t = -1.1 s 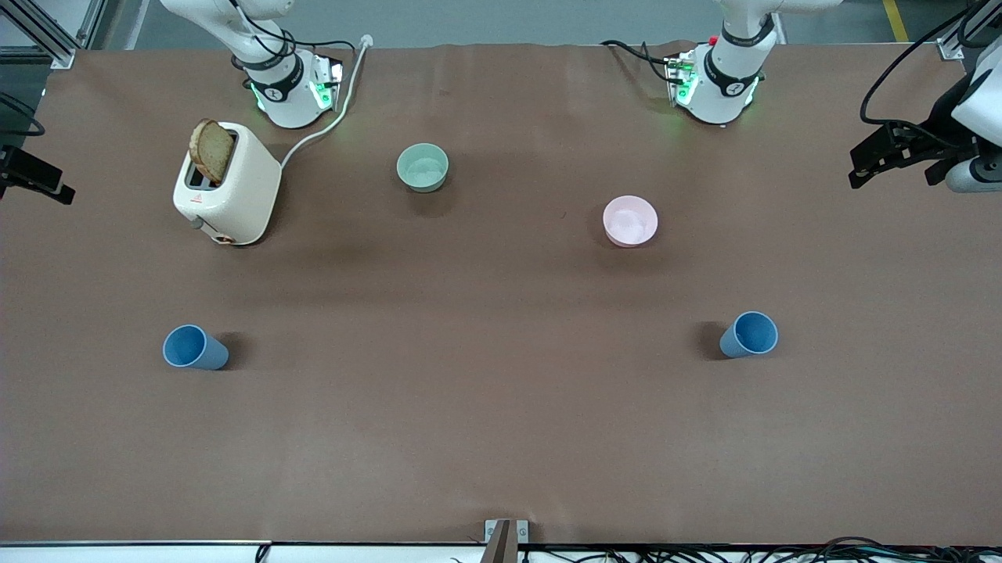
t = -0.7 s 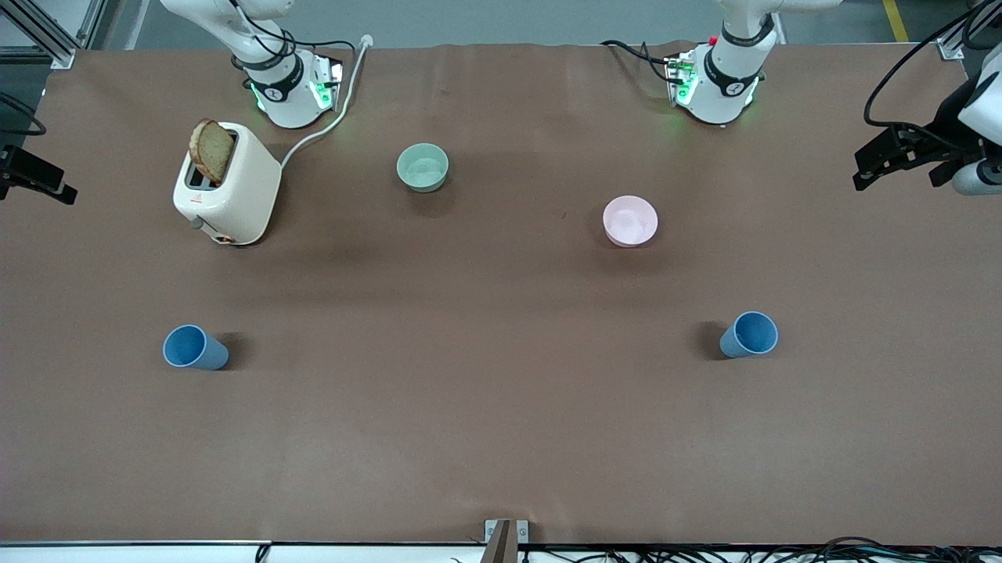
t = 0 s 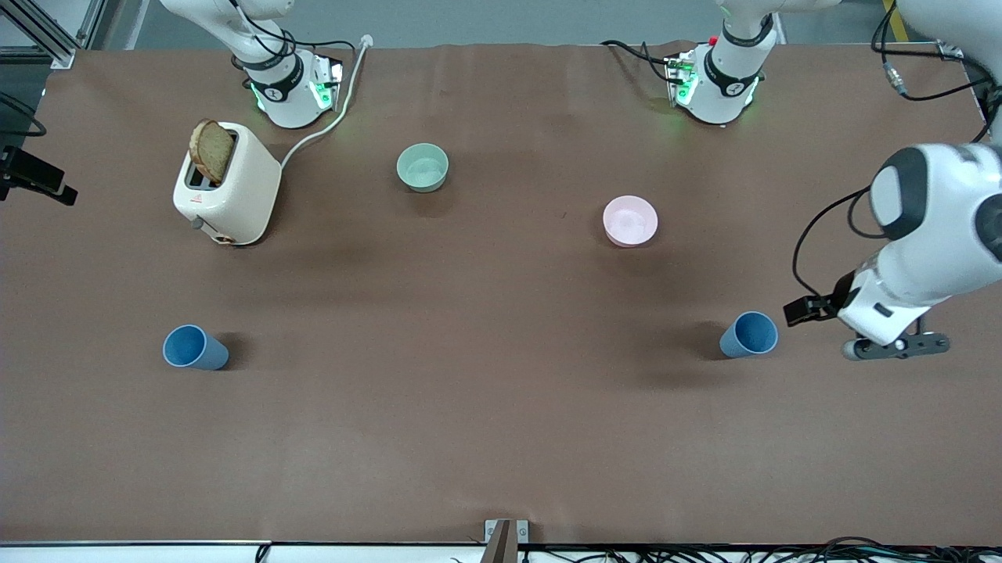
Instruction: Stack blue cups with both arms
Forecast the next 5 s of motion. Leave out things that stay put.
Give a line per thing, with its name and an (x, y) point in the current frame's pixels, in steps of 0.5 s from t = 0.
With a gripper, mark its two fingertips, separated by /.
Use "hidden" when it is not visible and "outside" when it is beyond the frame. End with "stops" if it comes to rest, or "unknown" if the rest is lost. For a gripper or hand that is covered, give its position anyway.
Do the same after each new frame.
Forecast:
blue cup: (748, 335) (748, 335) (747, 332) (679, 331) (587, 303) (509, 280) stops
blue cup: (194, 347) (194, 347) (194, 347) (194, 347) (191, 343) (196, 334) (262, 298) (459, 235) (516, 239) (517, 257) (518, 258)
robot's left gripper: (791, 322)/(842, 317) (765, 330)/(797, 327) (767, 330)/(772, 330) (692, 327)/(695, 326) (550, 277)/(552, 276) (520, 275)/(527, 271) (551, 301)/(590, 280) (741, 265)/(801, 241) (826, 207)/(897, 195) (866, 199)/(940, 198) (847, 197)/(919, 198)
robot's right gripper: (9, 195)/(73, 200) (69, 299)/(125, 300) (125, 342)/(173, 339) (152, 346)/(195, 342) (174, 349)/(191, 348) (166, 340)/(167, 340) (239, 301)/(240, 302) (443, 233)/(445, 233) (498, 254)/(499, 254) stops

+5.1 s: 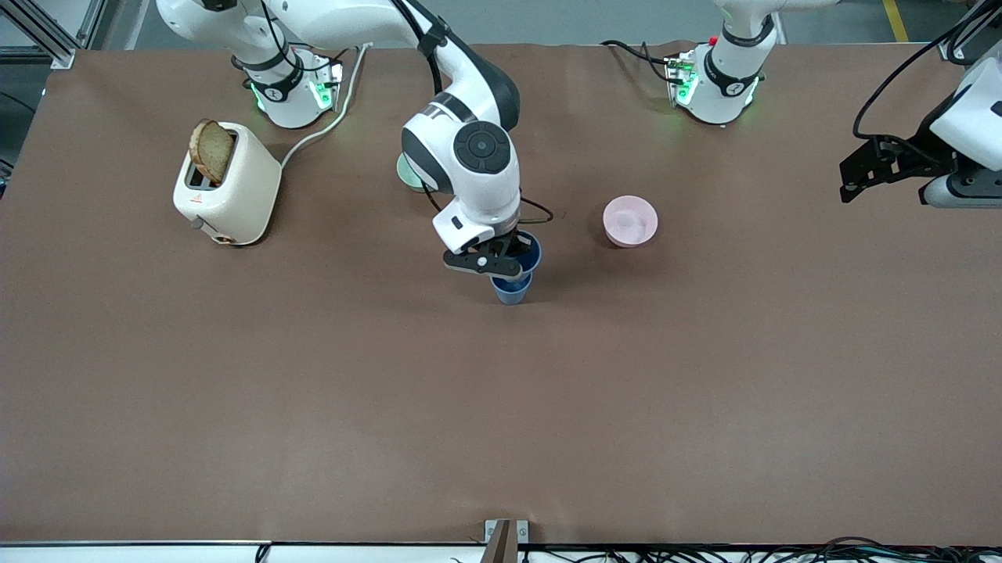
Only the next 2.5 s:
blue cup: (518, 258) (510, 277) stops
robot's right gripper: (498, 256)/(499, 256) (489, 256)/(506, 259) (408, 257)/(458, 273) (114, 224)/(174, 242) (32, 211)/(93, 220) (35, 209)/(98, 214)

